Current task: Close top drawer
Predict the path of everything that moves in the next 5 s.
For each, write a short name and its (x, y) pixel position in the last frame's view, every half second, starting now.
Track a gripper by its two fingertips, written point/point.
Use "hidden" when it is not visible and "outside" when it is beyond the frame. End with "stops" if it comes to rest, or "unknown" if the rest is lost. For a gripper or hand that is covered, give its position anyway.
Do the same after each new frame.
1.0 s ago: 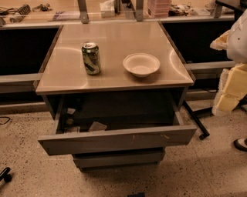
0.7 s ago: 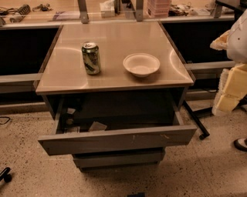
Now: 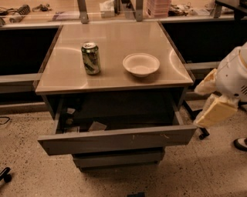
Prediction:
gray top drawer: (118, 124) (118, 124) (118, 124) (118, 124) (118, 124) (118, 124) (118, 124) (118, 124) (118, 124) (117, 123) (117, 119)
robot gripper with yellow fingers: (196, 91)/(195, 123) (181, 122)/(181, 132) (173, 136)/(173, 140) (173, 141)/(173, 144) (167, 147)/(167, 150) (159, 146)/(159, 150) (151, 142)/(151, 146) (151, 142)/(151, 146) (151, 142)/(151, 146) (147, 138)/(147, 142) (144, 132)/(144, 136)

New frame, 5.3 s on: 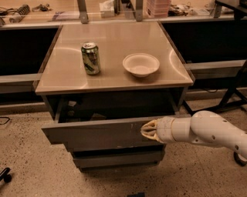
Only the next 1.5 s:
gray top drawer: (116, 116) (115, 108) (115, 105) (115, 105)
robot gripper with yellow fingers: (142, 129)/(142, 132) (139, 118)/(139, 122) (138, 117)/(138, 121) (138, 120)/(138, 123)

